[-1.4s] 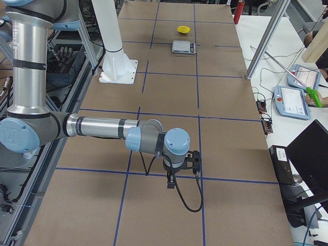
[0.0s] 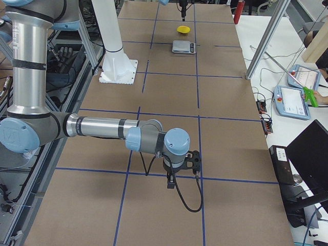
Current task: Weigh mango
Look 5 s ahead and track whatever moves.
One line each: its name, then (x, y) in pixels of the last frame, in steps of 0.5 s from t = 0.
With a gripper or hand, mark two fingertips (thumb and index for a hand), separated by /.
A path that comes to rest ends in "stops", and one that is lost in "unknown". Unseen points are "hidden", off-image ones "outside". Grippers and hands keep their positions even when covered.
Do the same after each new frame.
yellow mango: (183, 30) (183, 30) (183, 30) (183, 31) (183, 34) (184, 37) (184, 40) (183, 43) stops
right gripper: (183, 21)/(183, 18) (183, 26)/(183, 23) (182, 30)/(182, 28) (182, 34)/(182, 31) (182, 37)/(182, 34) (183, 40)/(183, 37) (183, 43)/(183, 40) (182, 46)/(183, 43) (184, 39)/(184, 37) outside outside
human hand: (314, 92)/(308, 98) (321, 92)/(322, 97) outside outside outside outside outside outside outside outside outside

